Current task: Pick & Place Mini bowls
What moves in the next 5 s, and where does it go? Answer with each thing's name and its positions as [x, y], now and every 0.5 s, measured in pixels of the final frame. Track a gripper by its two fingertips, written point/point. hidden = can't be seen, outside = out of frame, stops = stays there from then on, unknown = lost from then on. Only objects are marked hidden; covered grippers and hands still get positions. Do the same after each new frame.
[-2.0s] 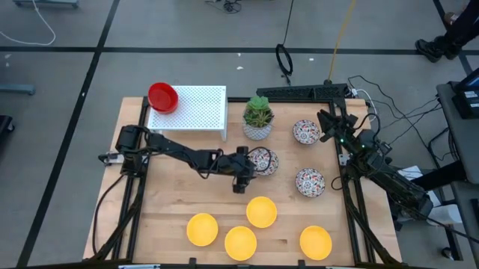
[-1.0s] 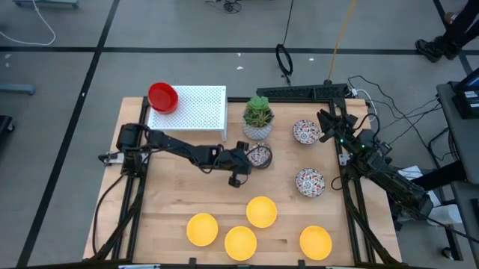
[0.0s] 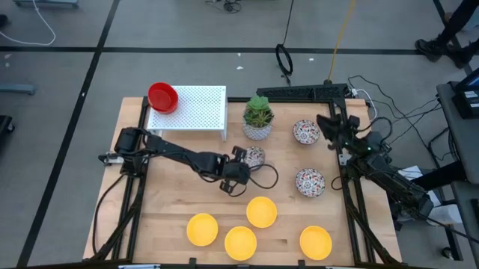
patterned mini bowl: [253, 158] [239, 158] [242, 161] [245, 161] [247, 162] [248, 163] [248, 165] [245, 164] [238, 164] [230, 164] [226, 163]
robot's left gripper: [243, 169]/[243, 169] [226, 168]/[226, 168] [232, 170]/[232, 171] [238, 172]/[238, 172] [241, 173]/[241, 173] [242, 175]/[242, 175] [243, 175]/[243, 176] [244, 174]/[244, 174] [241, 164]/[241, 174] [225, 158]/[227, 169] [213, 164]/[215, 174]
robot's right gripper: [316, 121]/[316, 118] [321, 130]/[320, 126] [302, 136]/[301, 132] [282, 153]/[281, 147] [272, 164]/[271, 158] [263, 170]/[263, 164] [254, 175]/[253, 170] [254, 178]/[252, 173] [251, 172]/[251, 172] [232, 176]/[232, 176] [227, 175]/[226, 174]

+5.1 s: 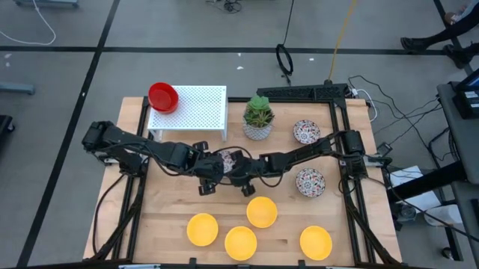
robot's left gripper: [213, 164]/[215, 174] [219, 169]/[220, 180] [225, 172]/[227, 182] [222, 173]/[223, 182] [229, 176]/[229, 177] [231, 155]/[231, 157] [203, 131]/[204, 133] [195, 125]/[195, 127] [192, 124]/[193, 127] [191, 125]/[192, 127] [189, 122]/[193, 130]
robot's right gripper: [227, 177]/[226, 173] [247, 176]/[245, 168] [281, 166]/[282, 157] [288, 164]/[290, 155] stops

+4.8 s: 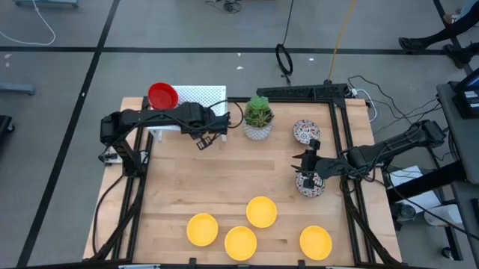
patterned mini bowl: [310, 182] [310, 182] [310, 182] [309, 182] [308, 181] [304, 175] [270, 165] [245, 162] [241, 164] stops
robot's left gripper: [190, 123]/[193, 128] [192, 118]/[197, 126] [217, 131]/[221, 137] [231, 141]/[234, 149] [231, 147]/[234, 154] [230, 150]/[232, 157] [216, 154]/[218, 162] [210, 158]/[213, 166] [211, 159]/[213, 167] [221, 155]/[224, 163] [240, 169]/[240, 177]
robot's right gripper: [291, 164]/[292, 157] [291, 164]/[292, 157] [303, 166]/[305, 159] [315, 194]/[315, 187] [311, 203]/[310, 194] [305, 190]/[305, 189] [269, 178]/[268, 178] [243, 175]/[243, 175] [243, 178]/[242, 173] [263, 180]/[262, 172] [290, 174]/[290, 167]

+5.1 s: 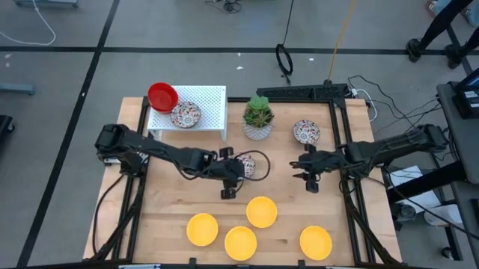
patterned mini bowl: [242, 165] [242, 165] [232, 152] [221, 139] [204, 122] [194, 115] [186, 109] [186, 111] [185, 112] hidden hidden
robot's left gripper: [241, 170]/[242, 179] [239, 175]/[239, 185] [239, 178]/[239, 181] [241, 171]/[241, 172] [212, 134]/[213, 135] [194, 120]/[195, 121] [192, 120]/[192, 120] [191, 119]/[192, 120] [190, 117]/[193, 121] [198, 111]/[204, 119] [218, 118]/[223, 127]
robot's right gripper: [292, 174]/[292, 167] [292, 175]/[292, 168] [291, 173]/[291, 166] [290, 157]/[293, 150] [291, 154]/[293, 147] [290, 153]/[292, 147] [290, 153]/[292, 147] [290, 153]/[292, 147] [290, 153]/[292, 147] [290, 153]/[293, 147] [297, 146]/[301, 140]

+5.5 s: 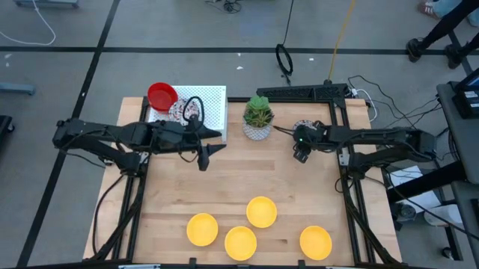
patterned mini bowl: [306, 132] [306, 131] [296, 138] [271, 149] [248, 160] [239, 165] [238, 167] [239, 167] [239, 167] [239, 166] [239, 163]
robot's left gripper: [223, 134]/[227, 144] [223, 139]/[226, 150] [223, 145]/[225, 156] [223, 145]/[226, 156] [223, 150]/[225, 161] [222, 152]/[224, 163] [222, 153]/[224, 164] [221, 162]/[224, 173] [237, 173]/[237, 184] [239, 172]/[240, 182] [239, 177]/[239, 178]
robot's right gripper: [298, 141]/[302, 135] [298, 139]/[300, 136] [292, 148]/[292, 147] [268, 161]/[268, 160] [243, 176]/[243, 176] [241, 178]/[241, 178] [239, 181]/[238, 175] [259, 178]/[258, 170] [280, 179]/[280, 171] stops

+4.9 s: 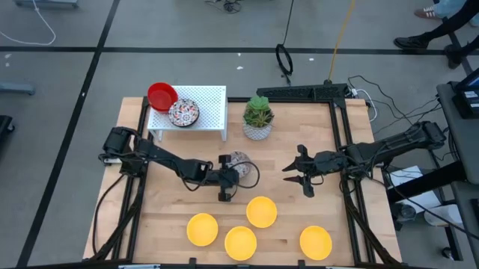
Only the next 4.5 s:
patterned mini bowl: [238, 164] [245, 156] [204, 107] [180, 102] hidden hidden hidden hidden [189, 113] [189, 113]
robot's left gripper: [239, 177]/[239, 179] [247, 169]/[247, 170] [215, 120]/[215, 121] [190, 111]/[190, 112] [193, 116]/[193, 116] [195, 118]/[195, 119] [192, 114]/[198, 121] [194, 108]/[202, 117] [221, 134]/[227, 144] [230, 165]/[233, 176]
robot's right gripper: [283, 178]/[283, 170] [284, 178]/[283, 171] [284, 178]/[283, 171] [284, 178]/[283, 171] [284, 178]/[283, 171] [284, 178]/[283, 171] [284, 178]/[283, 171] [284, 178]/[283, 171] [284, 189]/[282, 182] [280, 213]/[277, 206]

